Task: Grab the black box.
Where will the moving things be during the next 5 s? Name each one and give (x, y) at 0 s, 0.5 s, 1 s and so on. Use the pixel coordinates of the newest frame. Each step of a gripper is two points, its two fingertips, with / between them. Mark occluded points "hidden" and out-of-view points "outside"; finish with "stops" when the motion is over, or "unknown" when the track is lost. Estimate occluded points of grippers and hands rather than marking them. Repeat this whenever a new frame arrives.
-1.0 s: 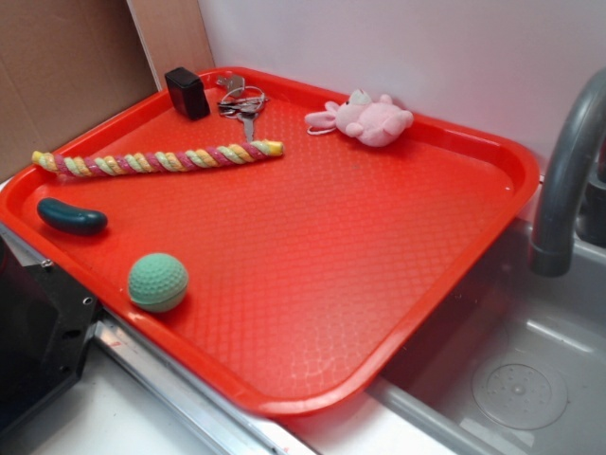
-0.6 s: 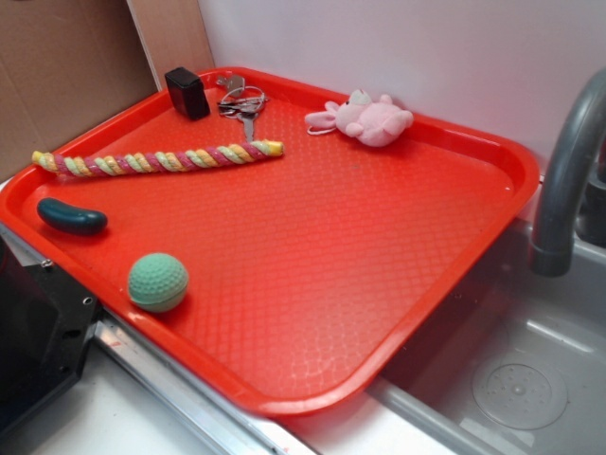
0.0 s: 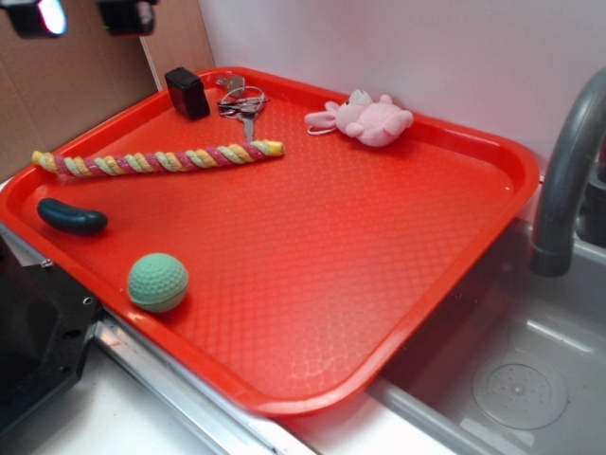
robot's right gripper: (55, 42)/(126, 41) (78, 54)/(147, 53) (78, 55)/(147, 52) (134, 77)/(198, 70) (145, 91)/(205, 88) (129, 103)/(187, 99) (139, 107)/(189, 104) (150, 107)/(177, 106) (147, 98)/(163, 98) (124, 72)/(149, 68) (128, 73)/(181, 62)

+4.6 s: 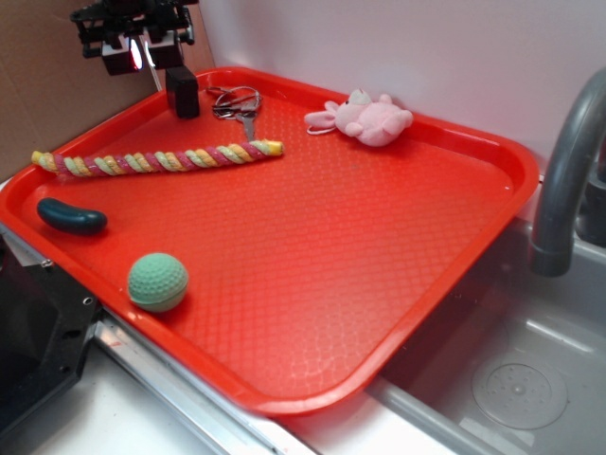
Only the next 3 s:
robot's right gripper: (123, 73)/(154, 67) (129, 73)/(186, 61) (134, 76)/(191, 64) (145, 87)/(201, 78) (165, 108)/(213, 101) (178, 111)/(216, 106) (170, 79)/(212, 81)

